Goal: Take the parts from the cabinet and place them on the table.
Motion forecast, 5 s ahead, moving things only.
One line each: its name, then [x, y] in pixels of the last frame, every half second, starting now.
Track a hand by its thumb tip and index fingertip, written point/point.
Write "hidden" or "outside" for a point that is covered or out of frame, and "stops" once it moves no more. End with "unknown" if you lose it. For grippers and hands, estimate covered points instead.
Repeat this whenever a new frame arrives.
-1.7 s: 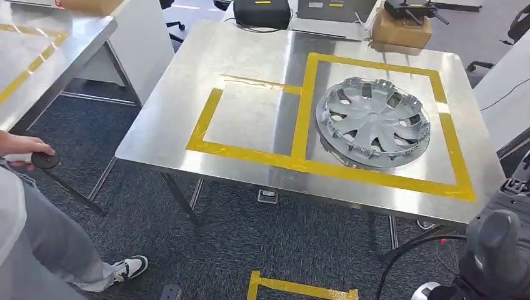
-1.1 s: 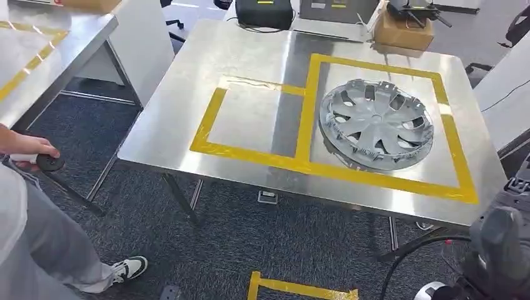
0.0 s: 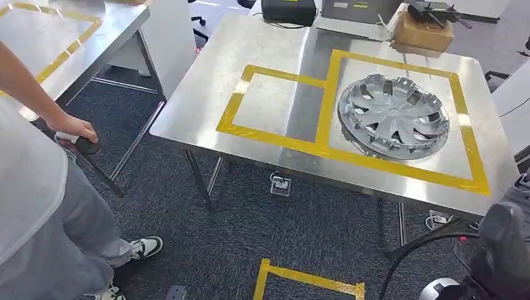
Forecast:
human hand: [96, 140]/[76, 148] [111, 127]/[92, 135] [126, 114]/[107, 123] [131, 104]/[113, 111] [146, 85]/[128, 92] [147, 75]/[131, 79] [148, 65]/[132, 69] [148, 57]/[132, 62] [139, 52]/[122, 59] [87, 66]/[68, 75] [39, 93]/[17, 104]

